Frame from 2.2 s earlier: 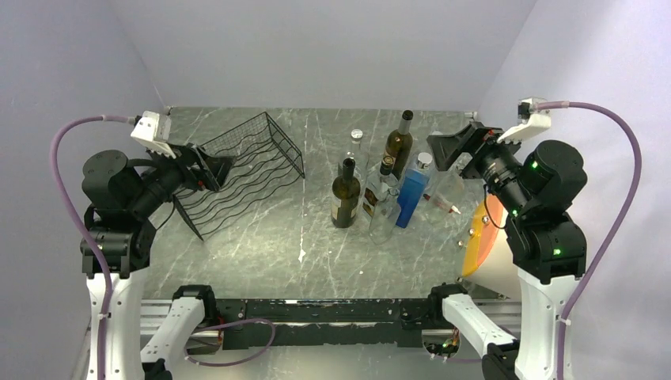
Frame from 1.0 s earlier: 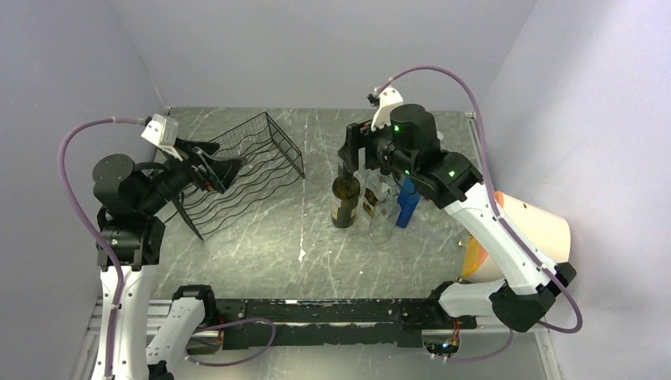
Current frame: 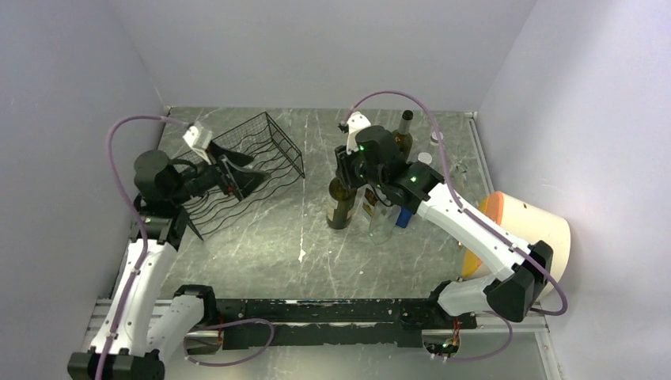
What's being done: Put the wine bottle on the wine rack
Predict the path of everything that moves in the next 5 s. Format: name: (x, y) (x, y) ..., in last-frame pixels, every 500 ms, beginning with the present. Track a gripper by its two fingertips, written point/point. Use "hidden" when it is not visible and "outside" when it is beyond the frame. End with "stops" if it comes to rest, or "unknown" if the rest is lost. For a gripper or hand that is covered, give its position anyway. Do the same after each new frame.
dark wine bottle with cream label: (342, 196) (326, 200) (309, 204) (303, 193) (303, 172) (299, 146) (299, 137) (299, 138) (297, 139) stops
robot's left gripper: (254, 159)/(269, 174) (294, 184)/(308, 201) (311, 195)/(320, 220) (311, 193)/(317, 217) (312, 158)/(315, 187) (307, 130)/(305, 157) (315, 125)/(310, 151) (316, 128)/(310, 152) (314, 127)/(306, 151) (317, 129)/(309, 152) (317, 128)/(312, 157)
robot's right gripper: (338, 172)/(346, 168) (332, 173)/(340, 169) (320, 174)/(328, 170) (315, 174)/(323, 168) (330, 165)/(351, 151) (336, 173)/(356, 159) (326, 176)/(345, 162) (325, 180)/(338, 169) (321, 183)/(338, 170) (319, 179)/(331, 170) (327, 184)/(334, 179)

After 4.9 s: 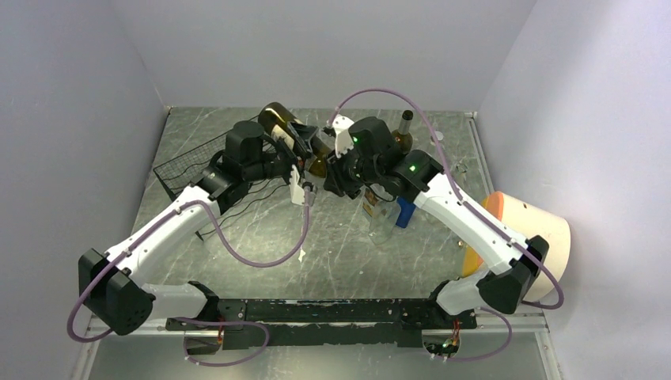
dark wine bottle with cream label: (298, 142) (293, 158) (289, 166) (312, 147) (309, 179) (305, 202) (300, 194) (289, 183) (279, 169) (274, 160) (278, 155)
robot's left gripper: (319, 130)/(312, 157) (302, 148)/(306, 180) (293, 150)/(296, 183) (290, 143)/(295, 179) (252, 134)/(284, 147) (235, 147)/(265, 143) (207, 153)/(236, 141) (183, 164)/(210, 146) (187, 167)/(214, 150) (192, 168)/(219, 153) (193, 167)/(221, 153)
robot's right gripper: (327, 185)/(334, 179) (325, 199)/(332, 194) (318, 197)/(325, 191) (334, 178)/(342, 173) (339, 215)/(346, 209) (329, 230)/(336, 225) (320, 223)/(326, 218) (306, 212)/(313, 208) (291, 195)/(298, 192) (291, 188)/(298, 184) (291, 182)/(299, 180)

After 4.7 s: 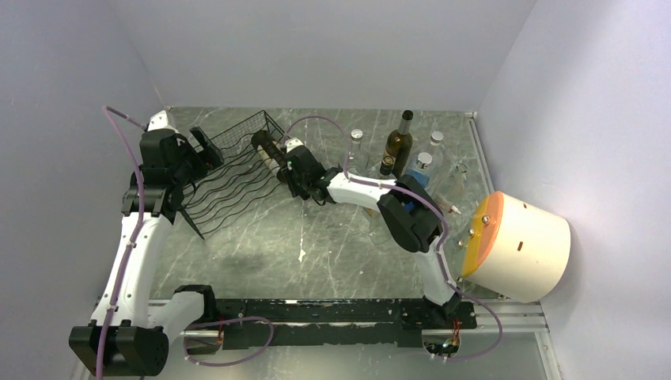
dark wine bottle with cream label: (274, 158) (281, 152) (285, 150) stops
clear unlabelled wine bottle: (385, 213) (385, 213) (385, 213) (385, 213) (385, 213) (385, 213) (385, 213) (384, 213) (381, 213) (355, 213) (332, 205)
black wire wine rack: (232, 169) (238, 162) stops
robot's left gripper: (193, 167)/(220, 153) (193, 167)/(221, 153) (195, 166)/(222, 152) (198, 158)/(227, 149) (214, 153)/(242, 158) (215, 150)/(243, 158) (218, 154)/(244, 166) (219, 156)/(245, 168) (231, 158)/(254, 171) (278, 178)/(292, 194) (303, 190)/(322, 213)
robot's right gripper: (292, 186)/(299, 183) (294, 178)/(301, 176) (295, 176)/(315, 170) (300, 167)/(322, 158) (358, 151)/(387, 146) (384, 175)/(410, 174) (382, 191)/(398, 189) (383, 188)/(395, 187) (381, 189)/(391, 188) (355, 188)/(364, 185) (341, 174)/(350, 174)

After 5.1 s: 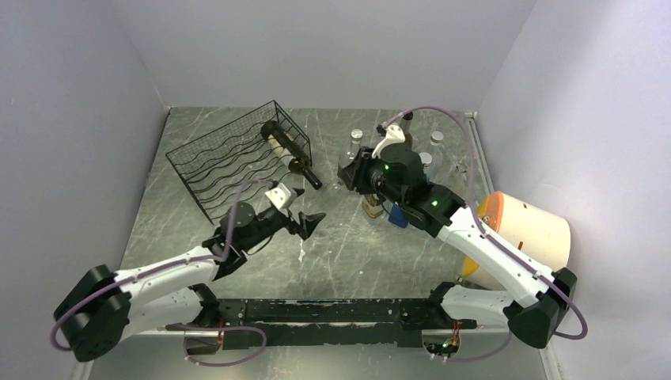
clear unlabelled wine bottle: (328, 204) (325, 201) (324, 194) (329, 176) (330, 167) (331, 167) (332, 168) (333, 168) (332, 161) (311, 179) (290, 188)
robot's left gripper: (305, 190)/(325, 213) (311, 188)/(329, 208) (316, 188)/(328, 204) (320, 163)/(329, 181) (329, 154)/(332, 172) (339, 157)/(339, 174) (340, 162)/(340, 179) (338, 154)/(340, 183) (316, 150)/(330, 184) (271, 147)/(303, 167) (267, 148)/(301, 161)
robot's right gripper: (341, 172)/(350, 172) (343, 165)/(351, 167) (338, 164)/(355, 166) (355, 167)/(382, 157) (355, 175)/(382, 158) (345, 190)/(366, 172) (348, 197)/(363, 185) (347, 196)/(364, 185) (345, 184)/(362, 175) (330, 199)/(345, 191) (301, 220)/(315, 212)

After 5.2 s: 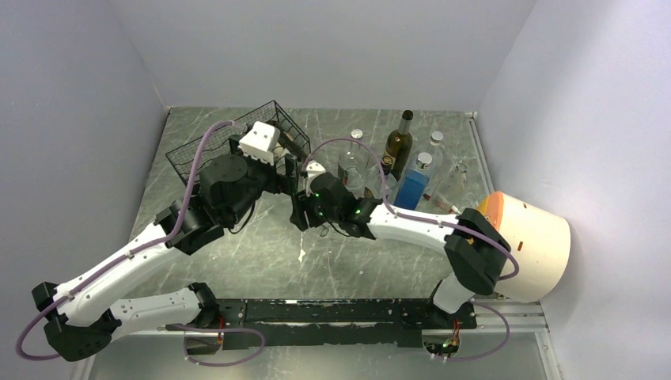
clear unlabelled wine bottle: (281, 189) hidden hidden hidden hidden hidden hidden (269, 169) stops
robot's left gripper: (267, 151)/(301, 164) (268, 151)/(302, 164) (266, 156)/(300, 169) (260, 156)/(294, 169) (259, 158)/(293, 171) (260, 158)/(294, 171) (256, 156)/(291, 168) stops
robot's right gripper: (292, 218)/(307, 210) (276, 206)/(291, 199) (265, 195)/(280, 191) (259, 185)/(274, 181) (257, 180)/(272, 177) (258, 179)/(282, 175) (260, 173)/(283, 169) (282, 187)/(298, 187) (288, 196)/(297, 195) (285, 192)/(293, 192) (279, 186)/(299, 185)

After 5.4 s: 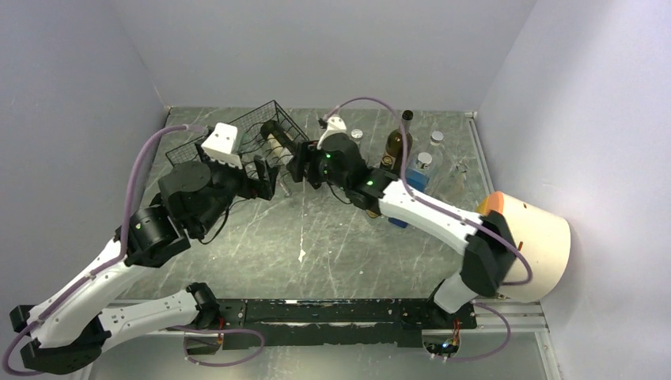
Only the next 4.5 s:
clear bottle with black and gold label: (376, 191) (376, 191) (376, 191) (373, 195) (365, 200) (347, 202) (332, 198) (333, 196) stops
robot's left gripper: (243, 154)/(279, 165) (249, 157)/(283, 169) (258, 158)/(291, 171) (262, 160)/(295, 173) (288, 186)/(315, 202) (314, 200)/(335, 219) (318, 197)/(338, 219) (318, 195)/(333, 214) (321, 192)/(333, 210) (320, 187)/(329, 208)
robot's right gripper: (289, 166)/(310, 163) (352, 151)/(378, 152) (370, 159)/(395, 161) (380, 162)/(390, 162) (365, 171)/(374, 170) (352, 172)/(361, 171) (349, 163)/(357, 165) (352, 164)/(360, 166) (353, 167)/(361, 169) (352, 167)/(377, 164)

